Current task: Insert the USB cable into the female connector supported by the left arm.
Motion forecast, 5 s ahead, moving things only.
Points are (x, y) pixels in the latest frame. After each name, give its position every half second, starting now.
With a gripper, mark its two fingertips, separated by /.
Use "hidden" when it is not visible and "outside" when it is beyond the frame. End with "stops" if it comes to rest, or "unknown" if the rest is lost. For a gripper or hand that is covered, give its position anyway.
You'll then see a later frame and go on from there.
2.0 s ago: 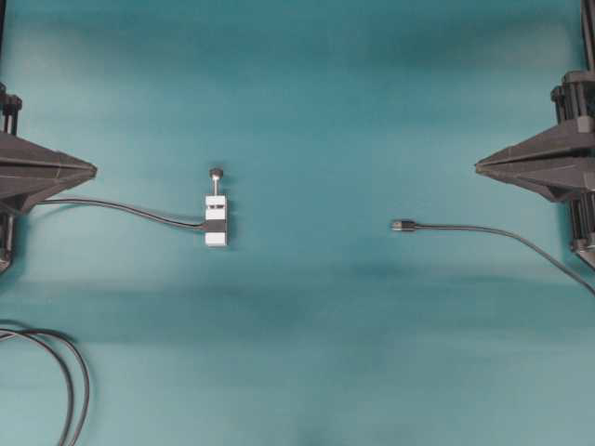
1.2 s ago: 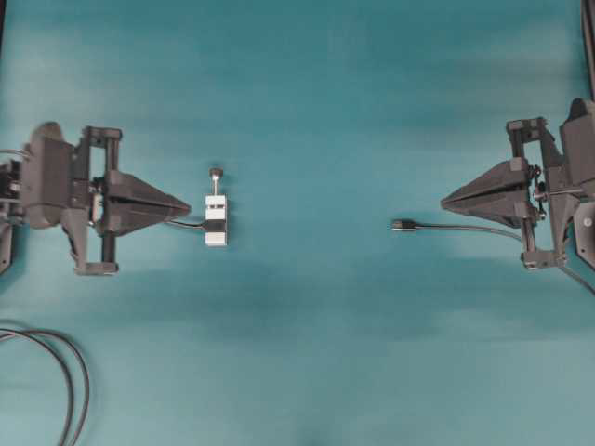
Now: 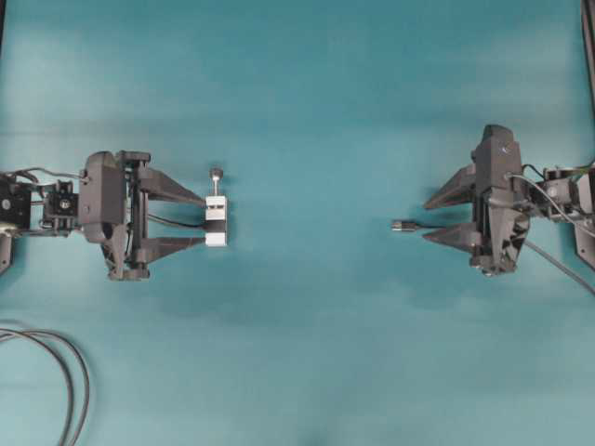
black USB cable plug: (403, 226) (403, 226) (403, 226) (403, 226) (403, 226) (401, 226) (402, 228) (401, 230) (391, 228) (370, 219) (334, 221)
robot's right gripper: (424, 235)/(426, 196) (408, 232)/(410, 195) (407, 232)/(410, 196) (408, 232)/(411, 198) (412, 234)/(413, 208) (408, 238)/(409, 213) (410, 238)/(410, 219) (411, 238)/(411, 221) (406, 235)/(404, 218) (376, 225)/(374, 208) (343, 223)/(342, 206)

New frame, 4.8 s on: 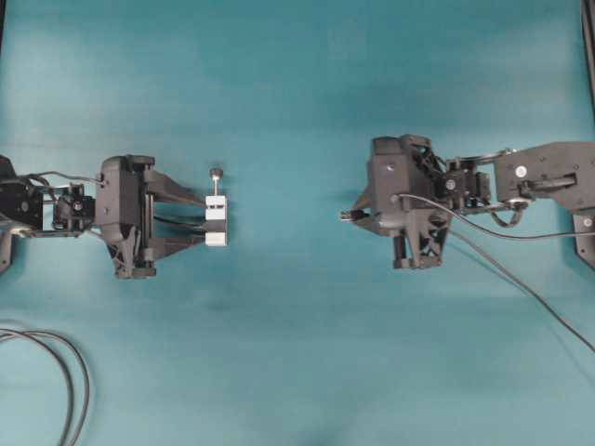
black USB cable plug: (352, 216) (309, 229) (276, 229) (256, 224) (249, 225) (245, 226) stops
robot's right gripper: (356, 221)/(355, 204) (317, 237)/(315, 219) (273, 239)/(272, 221) (262, 234)/(260, 216) (252, 225)/(251, 208) (247, 235)/(246, 217) (243, 234)/(242, 217) (240, 231)/(238, 214) stops

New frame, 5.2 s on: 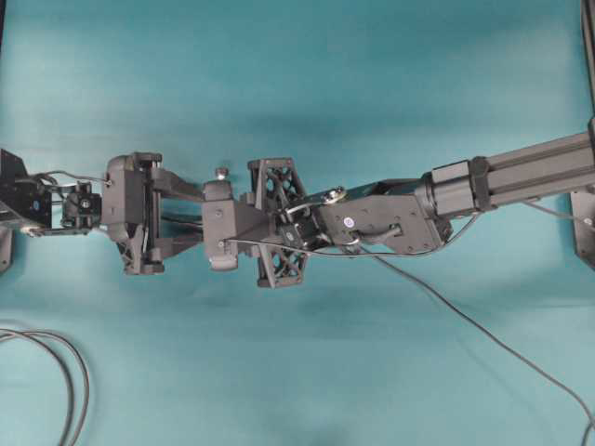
black USB cable plug: (243, 225) (244, 225) (244, 224) (245, 223) (247, 222) (249, 222) (251, 222) (253, 221) stops
silver clamp with female USB connector: (221, 216) (224, 216) (225, 216) (226, 215) (229, 214) (231, 214) (232, 213) (232, 213) (235, 212) stops
robot's left gripper: (220, 193)/(221, 239) (224, 193)/(224, 240) (226, 194)/(226, 240) (227, 194)/(226, 240) (230, 194)/(229, 241) (232, 195)/(231, 242) (217, 197)/(216, 244) (224, 199)/(223, 245) (228, 201)/(226, 247) (236, 203)/(234, 244) (237, 203)/(235, 244)
robot's right gripper: (236, 234)/(234, 217) (234, 233)/(232, 216) (231, 232)/(230, 216) (233, 232)/(232, 215) (237, 234)/(235, 207) (248, 229)/(247, 201) (267, 230)/(266, 194) (262, 226)/(261, 209) (263, 227)/(263, 212) (260, 229)/(259, 213) (252, 227)/(250, 211)

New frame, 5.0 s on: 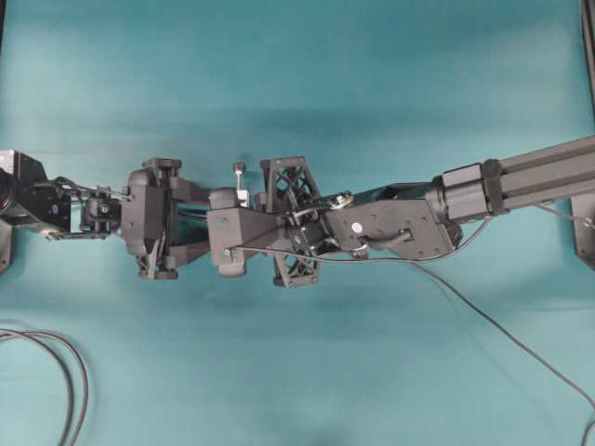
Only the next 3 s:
black USB cable plug: (258, 220) (257, 220) (258, 220) (259, 220) (275, 220) (288, 220) (288, 220)
silver clamp with female USB connector: (238, 210) (238, 209) (239, 209) (240, 210) (256, 211) (271, 211) (271, 211)
robot's left gripper: (237, 203)/(235, 243) (239, 203)/(237, 244) (241, 204)/(239, 244) (243, 204)/(240, 245) (220, 205)/(218, 232) (192, 204)/(191, 230) (160, 202)/(159, 231)
robot's right gripper: (252, 227)/(250, 211) (242, 226)/(240, 210) (243, 228)/(241, 212) (243, 229)/(241, 213) (279, 227)/(278, 212) (316, 241)/(315, 194) (367, 241)/(366, 190)

